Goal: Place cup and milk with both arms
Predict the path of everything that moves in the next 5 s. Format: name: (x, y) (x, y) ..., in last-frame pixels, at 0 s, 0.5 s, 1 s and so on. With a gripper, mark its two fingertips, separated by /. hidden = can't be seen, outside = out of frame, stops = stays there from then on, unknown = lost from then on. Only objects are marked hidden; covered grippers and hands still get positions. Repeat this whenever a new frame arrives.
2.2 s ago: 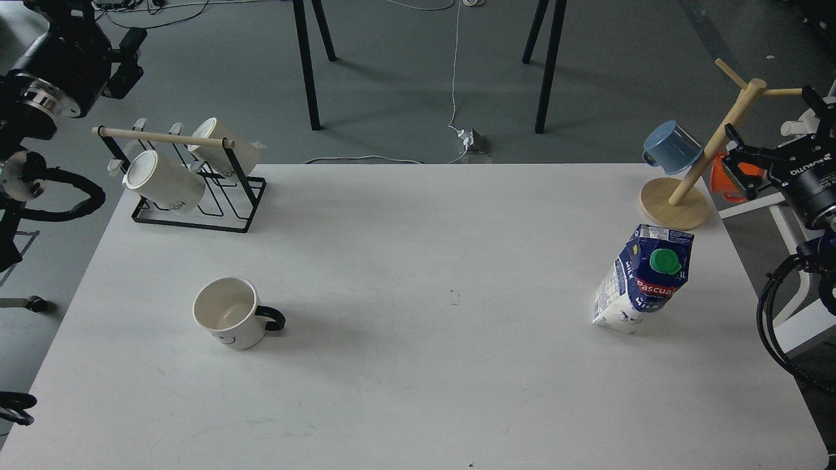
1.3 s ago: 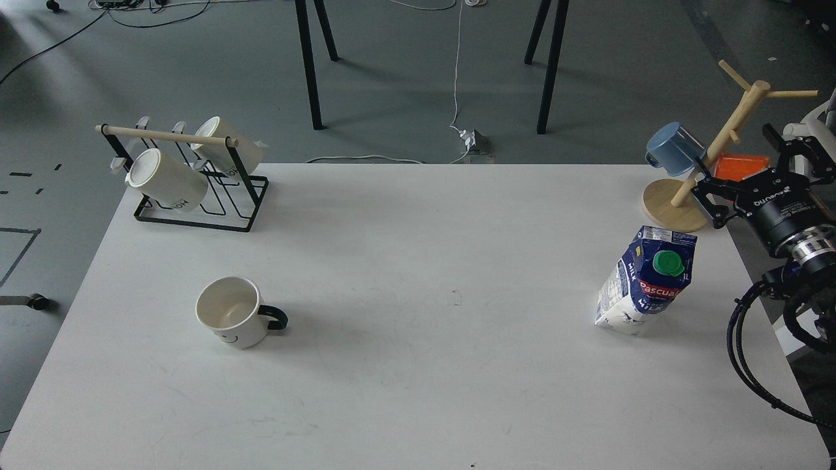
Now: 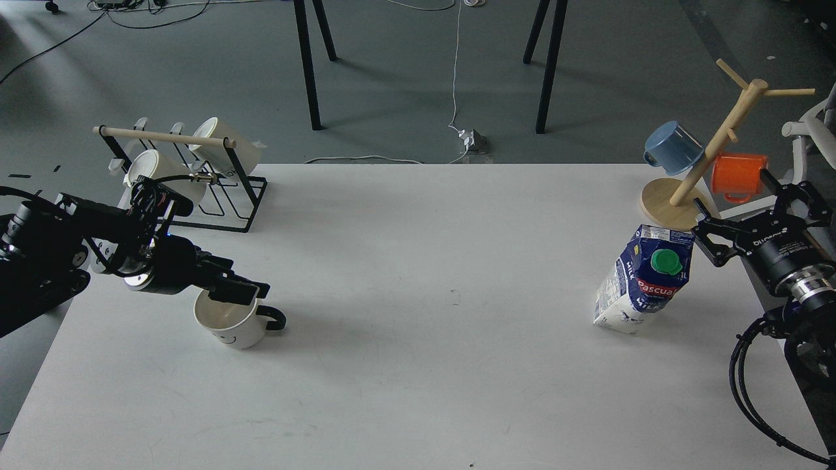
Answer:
white mug with black handle: (235, 313) (235, 313) (235, 313) (234, 311) (232, 307) (274, 303) (394, 313) (411, 329) stops
robot's left gripper: (219, 309)/(190, 272) (188, 321)/(155, 288) (185, 315)/(157, 289) (173, 320)/(158, 306) (178, 312)/(178, 312) (214, 278)/(214, 278) (352, 294)/(351, 293) (364, 327)/(359, 318) (380, 297)/(351, 271) (270, 107)/(258, 142) (228, 71)/(234, 118)
robot's right gripper: (762, 181)/(701, 206) (761, 189)/(701, 213) (762, 198)/(702, 221) (762, 202)/(702, 226) (762, 208)/(702, 231) (767, 216)/(708, 239) (782, 228)/(722, 249) (780, 230)/(720, 252) (780, 231)/(720, 253) (756, 235)/(697, 260) (738, 338)/(682, 354)

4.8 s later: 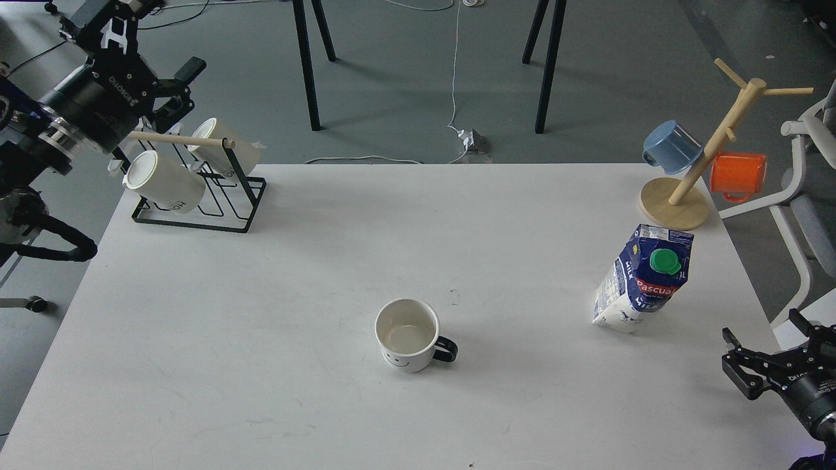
blue and white milk carton: (643, 278) (643, 278) (641, 269) (636, 257) (631, 260) (632, 258) (631, 258) (631, 257) (627, 256) stops
robot's left gripper: (224, 69)/(230, 117) (229, 71)/(234, 119) (228, 73)/(234, 121) (228, 79)/(234, 126) (227, 81)/(232, 128) (227, 84)/(232, 131) (227, 86)/(232, 132) (227, 94)/(232, 140) (227, 97)/(231, 143) (227, 102)/(231, 147) (227, 106)/(231, 152)
robot's right gripper: (792, 322)/(730, 337) (653, 353)/(603, 370) (644, 300)/(593, 315) (642, 295)/(592, 309) (636, 308)/(586, 323) (639, 313)/(589, 326) (661, 299)/(609, 311) (659, 286)/(607, 298) (650, 273)/(599, 283) (656, 264)/(605, 274) (645, 254)/(607, 262)

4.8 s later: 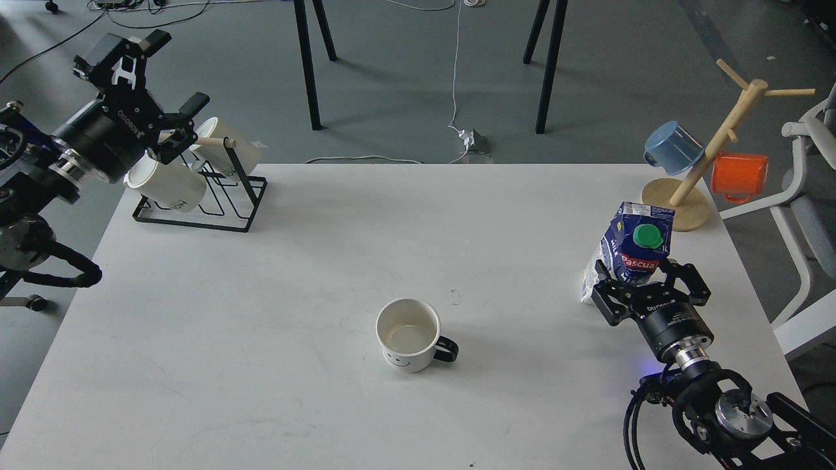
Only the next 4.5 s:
blue and white milk carton: (627, 256) (617, 255) (579, 243) (506, 296) (499, 307) stops
robot's left gripper: (227, 103)/(231, 148) (227, 107)/(231, 153) (226, 108)/(230, 153) (226, 111)/(230, 156) (226, 114)/(229, 158) (226, 114)/(229, 159) (226, 114)/(229, 159) (224, 114)/(228, 159) (214, 135)/(217, 179) unknown
robot's right gripper: (653, 257)/(603, 267) (631, 259)/(609, 263) (588, 245)/(569, 252) (518, 297)/(500, 308) (515, 305)/(489, 320) (529, 309)/(484, 337) (534, 326)/(488, 354) (564, 363)/(519, 394) (709, 219)/(652, 253) unknown

